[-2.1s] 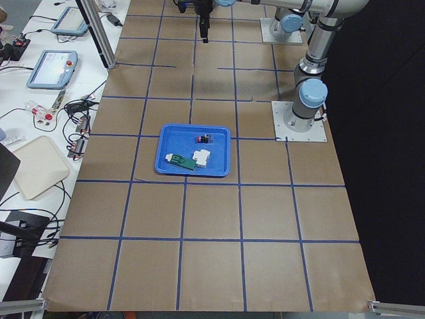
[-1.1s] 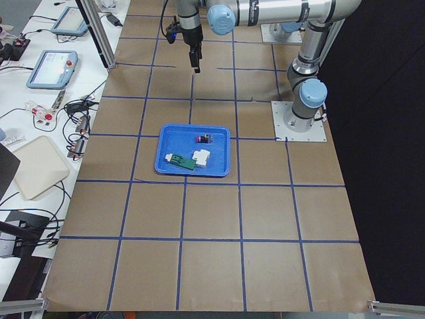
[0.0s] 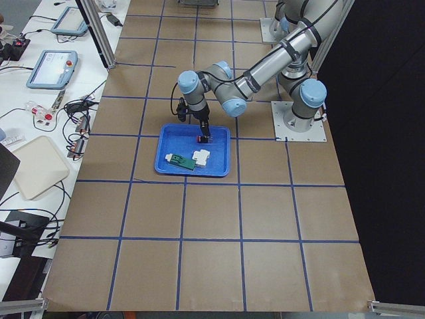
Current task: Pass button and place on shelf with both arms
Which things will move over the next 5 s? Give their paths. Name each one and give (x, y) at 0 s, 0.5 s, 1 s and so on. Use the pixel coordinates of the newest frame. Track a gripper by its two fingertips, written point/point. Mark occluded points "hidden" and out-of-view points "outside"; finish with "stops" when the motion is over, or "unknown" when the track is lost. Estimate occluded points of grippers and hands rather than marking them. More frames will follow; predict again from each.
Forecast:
red-capped black push button: (205, 139) (205, 139) (205, 139) (202, 136) (195, 123) (195, 91) (195, 59) (195, 29) (194, 22) (194, 14) (196, 8)
robot's left gripper: (210, 136)/(208, 121) (214, 143)/(212, 129) (213, 143)/(212, 132) (212, 141)/(212, 136) (200, 132)/(203, 127) (191, 103)/(196, 99) (187, 57)/(193, 55) (195, 35)/(201, 33) (193, 30)/(199, 28) (193, 19)/(199, 18) (194, 12)/(200, 12)

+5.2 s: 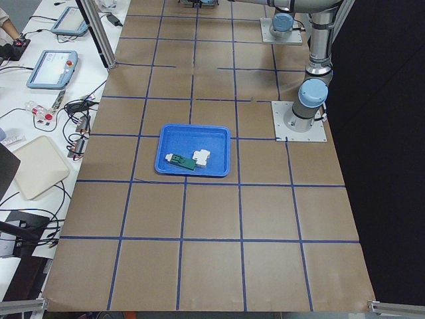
robot's right gripper: outside outside outside outside outside outside outside outside/(209, 1) (192, 0)/(209, 1) (194, 2)/(210, 3) (196, 4)/(208, 5)

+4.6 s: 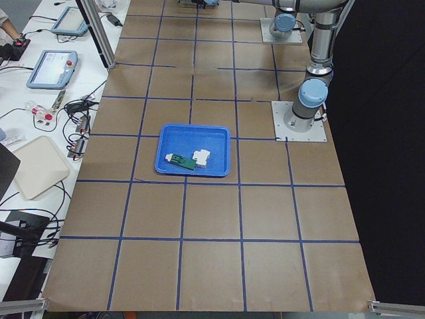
robot's left gripper: (198, 12)/(203, 12) (197, 11)/(203, 12) (198, 11)/(204, 11) (197, 12)/(204, 12) (192, 13)/(208, 13) (194, 27)/(209, 21) (202, 37)/(214, 28) (204, 45)/(208, 34) (201, 45)/(201, 33) stops
robot's right gripper: (194, 3)/(210, 3) (197, 4)/(207, 5) (199, 4)/(206, 5) (199, 4)/(205, 4) (198, 3)/(204, 3) outside outside outside outside outside outside

